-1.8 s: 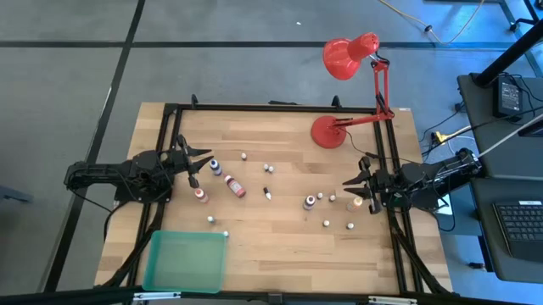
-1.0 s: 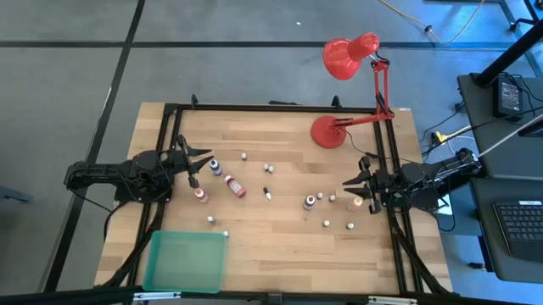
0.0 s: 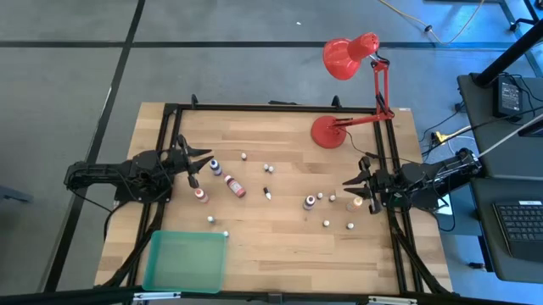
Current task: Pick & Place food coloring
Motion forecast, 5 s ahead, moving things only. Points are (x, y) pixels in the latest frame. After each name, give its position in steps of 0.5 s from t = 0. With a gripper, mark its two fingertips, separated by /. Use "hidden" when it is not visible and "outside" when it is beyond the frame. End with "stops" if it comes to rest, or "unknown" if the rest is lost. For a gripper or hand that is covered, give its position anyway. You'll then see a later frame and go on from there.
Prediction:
robot's left gripper: (212, 151)/(214, 156) (212, 151)/(214, 156) (212, 151)/(214, 156) (211, 148)/(214, 158) (212, 150)/(215, 160) (213, 152)/(215, 162) (215, 146)/(217, 155) (209, 154)/(215, 161) (210, 168)/(216, 175) (209, 166)/(219, 177) (200, 170)/(212, 180)

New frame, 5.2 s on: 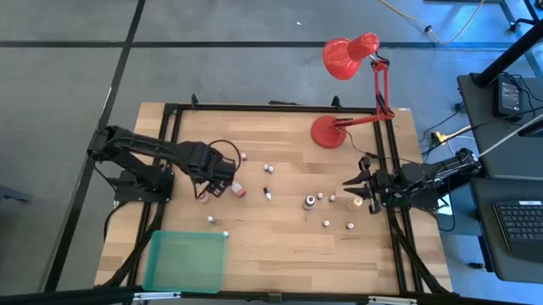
robot's left gripper: (197, 174)/(209, 184) (194, 175)/(207, 185) (197, 187)/(208, 196) (195, 188)/(206, 197) (195, 187)/(207, 197) (196, 186)/(206, 197) (197, 188)/(205, 196) (198, 190)/(203, 196) (198, 192)/(202, 197) (195, 194)/(199, 198) (177, 217)/(183, 220)

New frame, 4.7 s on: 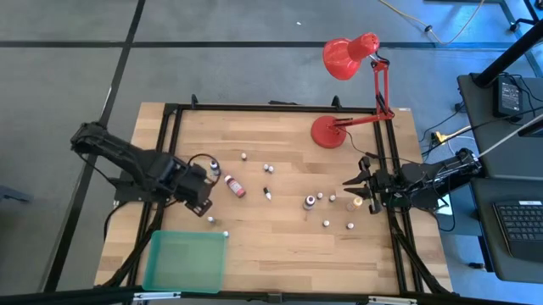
robot's left gripper: (191, 201)/(196, 205) (168, 226)/(174, 228) (161, 237)/(168, 240) (159, 238)/(165, 241) (157, 238)/(165, 242) (157, 238)/(165, 242) (157, 238)/(165, 242) (155, 238)/(163, 243) (148, 237)/(156, 242) (153, 232)/(162, 237) (188, 199)/(196, 205)

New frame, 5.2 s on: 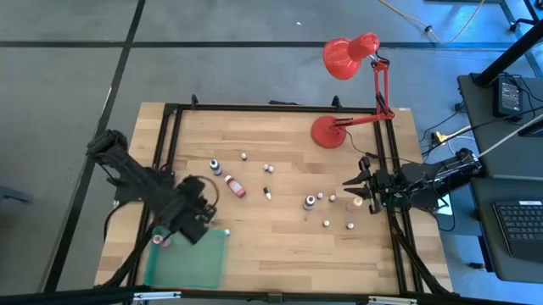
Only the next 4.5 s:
robot's left gripper: (194, 189)/(202, 194) (202, 160)/(210, 165) (206, 148)/(215, 154) (208, 154)/(222, 161) (208, 155)/(222, 161) (208, 161)/(221, 168) (209, 162)/(222, 169) stops

